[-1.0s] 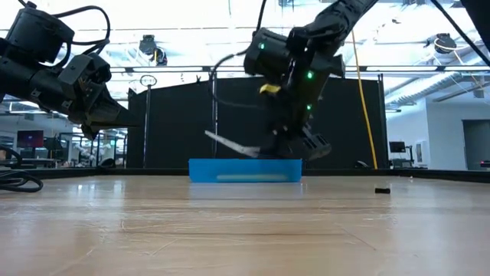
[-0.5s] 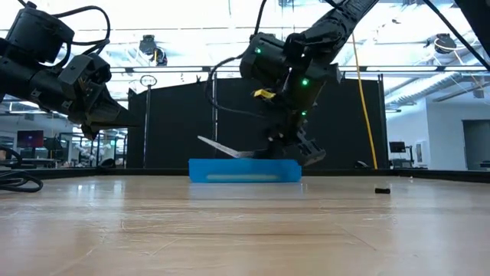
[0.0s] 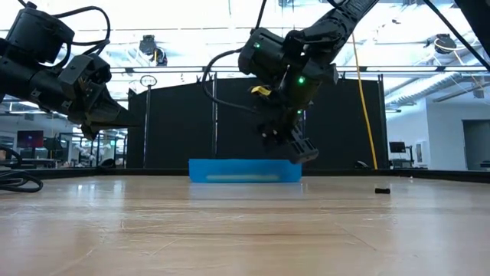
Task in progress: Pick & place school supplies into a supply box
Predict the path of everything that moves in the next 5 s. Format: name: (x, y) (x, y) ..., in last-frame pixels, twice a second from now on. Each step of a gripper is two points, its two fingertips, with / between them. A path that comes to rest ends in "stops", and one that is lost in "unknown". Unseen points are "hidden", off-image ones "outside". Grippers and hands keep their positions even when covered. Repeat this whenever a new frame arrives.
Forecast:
robot's left gripper: (136, 122)/(136, 121) (136, 123)/(136, 121) (138, 117)/(138, 116) (138, 111)/(137, 109) (132, 99)/(131, 97) (127, 90)/(127, 88) (111, 81)/(111, 80) (109, 70)/(108, 69) (108, 61)/(107, 59) (109, 57)/(109, 55) (109, 57)/(109, 55)
robot's right gripper: (265, 146)/(263, 142) (252, 132)/(251, 127) (212, 90)/(215, 90) (209, 50)/(211, 54) (264, 32)/(264, 37) (331, 27)/(328, 32) (375, 34)/(370, 40) (389, 60)/(384, 64) (386, 57)/(382, 61) (385, 52)/(382, 56) (385, 52)/(382, 57)

